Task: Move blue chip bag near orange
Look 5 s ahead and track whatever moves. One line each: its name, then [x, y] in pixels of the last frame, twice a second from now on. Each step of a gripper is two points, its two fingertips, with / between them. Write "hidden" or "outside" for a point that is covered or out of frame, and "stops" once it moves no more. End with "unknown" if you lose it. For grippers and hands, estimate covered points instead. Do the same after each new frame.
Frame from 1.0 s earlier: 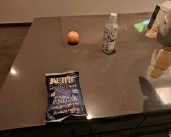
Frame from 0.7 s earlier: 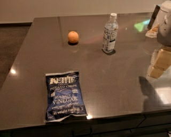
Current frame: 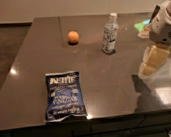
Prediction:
blue chip bag: [65, 96] [65, 96] [65, 96] [65, 96] [65, 96] [65, 96] [65, 96] [65, 96] [64, 94] [64, 88] [66, 78]
robot gripper: [143, 77]/[139, 36] [126, 84]/[122, 40] [106, 94]/[104, 48] [87, 105]/[86, 57] [76, 112]/[77, 63] [69, 117]/[72, 68] [68, 120]/[70, 72] [69, 119]/[69, 75] [68, 112]/[69, 84] [69, 96]/[69, 87] [70, 83]/[71, 77]

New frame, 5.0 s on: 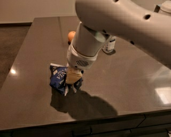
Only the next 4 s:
blue chip bag: [66, 78] [68, 74] [69, 71] [71, 65] [74, 57] [77, 52] [79, 49] [76, 48] [76, 49]
robot gripper: [70, 83]/[71, 77] [71, 80]/[72, 74] [72, 76]/[73, 71] [73, 71]/[74, 66] [76, 62]/[77, 58] [79, 56]/[79, 52] [80, 53]/[81, 49] [78, 52]/[79, 49] [79, 52]/[79, 49]

